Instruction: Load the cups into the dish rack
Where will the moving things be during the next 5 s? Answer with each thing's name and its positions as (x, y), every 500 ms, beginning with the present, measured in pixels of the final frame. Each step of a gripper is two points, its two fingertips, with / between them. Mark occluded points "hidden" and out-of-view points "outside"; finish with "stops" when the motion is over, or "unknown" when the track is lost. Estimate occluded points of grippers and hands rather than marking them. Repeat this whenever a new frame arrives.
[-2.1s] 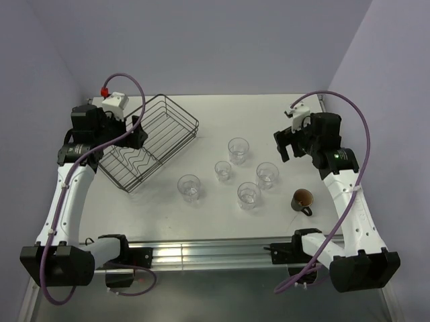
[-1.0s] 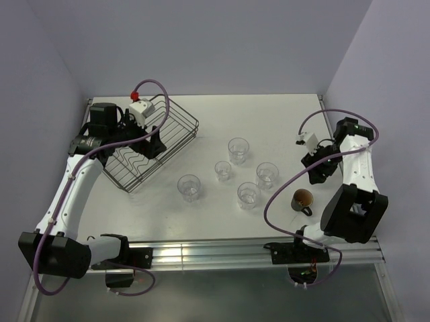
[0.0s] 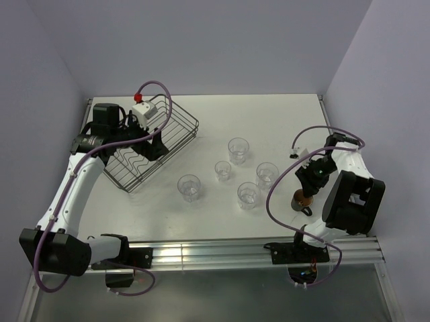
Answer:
dark mug with brown interior: (302, 201) (302, 201) (301, 202) (300, 203) (303, 172) (287, 135) (255, 112) (217, 105) (195, 103) (184, 110) (181, 114)
robot's left gripper: (152, 137)/(168, 150) (154, 140)/(170, 152) (154, 141)/(170, 154) (154, 141)/(170, 154) (156, 143)/(171, 154) (162, 139)/(174, 149) (157, 130)/(162, 133) (176, 133)/(174, 137) (185, 127)/(182, 129) (184, 124)/(181, 126) (186, 126)/(184, 127)
robot's right gripper: (304, 196)/(310, 189) (302, 197)/(307, 190) (299, 198)/(303, 192) (301, 200)/(301, 199) (312, 163)/(314, 162) (291, 134)/(293, 134) (261, 103)/(263, 102) (218, 98)/(219, 97) (194, 95)/(195, 94) (187, 102)/(188, 100) (183, 105)/(184, 103)

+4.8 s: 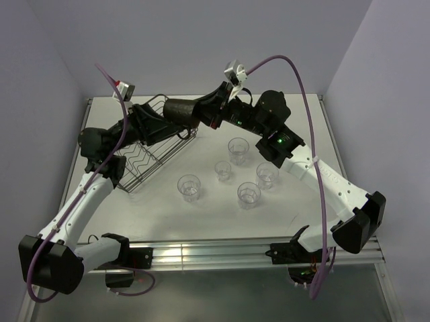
dark mug with brown interior: (181, 113) (181, 114) (162, 108) (125, 107) (97, 126) (88, 139) (95, 145) (100, 149) (103, 152) (105, 155) (105, 156)
robot's left gripper: (185, 125)/(182, 127) (186, 127)/(185, 127) (169, 122)/(169, 122) (126, 110)/(127, 109) (89, 132)/(91, 129) (83, 147)/(86, 145) (98, 150)/(101, 148) (102, 154)/(105, 152) (105, 157)/(108, 155) (107, 160)/(110, 158) (106, 162)/(109, 160)
robot's right gripper: (184, 105)/(185, 103) (183, 105)/(184, 102) (178, 116)/(191, 98) (195, 116)/(212, 99) (221, 117)/(240, 104) (230, 118)/(249, 107) (230, 121)/(249, 110) stops

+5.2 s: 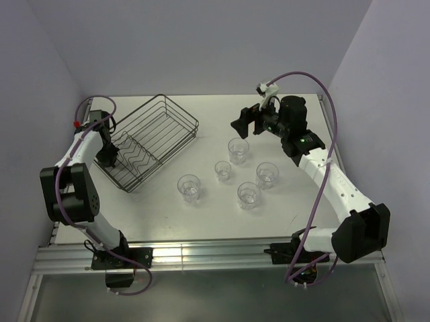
small clear glass: (223, 171) (223, 171) (223, 171) (223, 171) (223, 171) (223, 171) (223, 171) (223, 171) (223, 171) (222, 171) (217, 134)
robot's left gripper: (108, 163)/(110, 161) (109, 164)/(113, 162) (106, 166)/(116, 158) (103, 153)/(114, 145) (102, 140)/(116, 132) (112, 129)/(127, 126) (120, 130)/(134, 127) (122, 130)/(135, 128) (123, 133)/(137, 130) (126, 134)/(139, 132) (135, 134)/(147, 131)
robot's right gripper: (232, 123)/(250, 112) (232, 123)/(250, 112) (232, 123)/(250, 112) (231, 123)/(249, 112) (232, 130)/(246, 119) (223, 160)/(228, 147) (220, 166)/(220, 153) (222, 168)/(221, 155) (222, 172)/(220, 161) (221, 166)/(221, 166) (219, 124)/(219, 124)

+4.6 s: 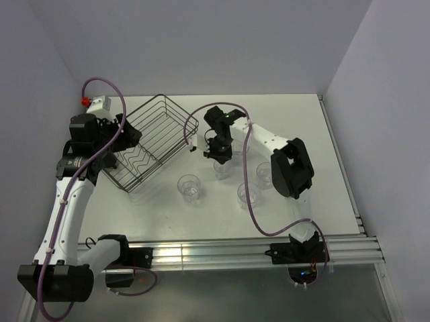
small clear glass: (222, 169) (215, 122) (190, 125) (178, 133) (177, 142) (175, 147) (175, 147) (175, 147) (173, 143) (162, 132) (143, 136)
robot's left gripper: (126, 136)/(140, 133) (145, 132)/(153, 130) (156, 132)/(153, 128) (163, 139)/(154, 134) (168, 140)/(161, 135) (169, 140)/(164, 136) (169, 140)/(163, 136) (168, 141)/(164, 138) (166, 140)/(163, 137) (150, 122)/(153, 123) (131, 122)/(141, 125)
robot's right gripper: (222, 163)/(222, 163) (218, 114)/(218, 113) (191, 111)/(191, 111) (183, 122)/(183, 121) (182, 131)/(183, 130) (180, 136)/(181, 135) (180, 136)/(181, 135) (180, 135)/(180, 134) (176, 146)/(185, 122) (180, 154)/(191, 124) (198, 154)/(210, 128)

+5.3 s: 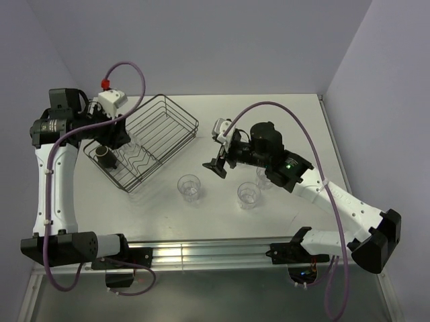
small clear glass: (129, 144) (119, 163) (115, 163) (116, 166) (118, 167) (119, 168) (120, 169) stops
robot's left gripper: (120, 131)/(130, 139) (114, 147)/(122, 157) (109, 152)/(116, 161) (110, 155)/(117, 163) (111, 157)/(119, 164) (112, 159)/(120, 166) (113, 161)/(121, 168) (114, 163)/(122, 170) (115, 164)/(123, 171) (115, 163)/(126, 173) (113, 155)/(127, 167)

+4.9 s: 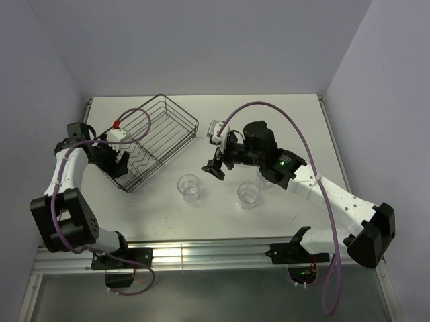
large clear glass: (189, 188) (189, 188) (189, 188) (189, 188) (189, 188) (192, 189) (201, 174) (205, 101) (187, 83) (171, 101) (169, 112)
robot's left gripper: (114, 160)/(128, 172) (107, 139)/(125, 154) (124, 126)/(145, 139) (119, 122)/(143, 126) (116, 123)/(140, 125) (117, 123)/(141, 126) (124, 127)/(146, 130) (138, 115)/(154, 118) (147, 102)/(144, 99) (153, 101)/(145, 98) (160, 105)/(150, 106)
robot's right gripper: (201, 167)/(210, 143) (202, 167)/(211, 143) (214, 160)/(226, 140) (195, 175)/(206, 158) (195, 182)/(203, 170) (197, 183)/(200, 180) (207, 172)/(207, 172) (218, 94)/(219, 94) (204, 76)/(204, 75) (187, 91)/(187, 91) (181, 102)/(181, 102)

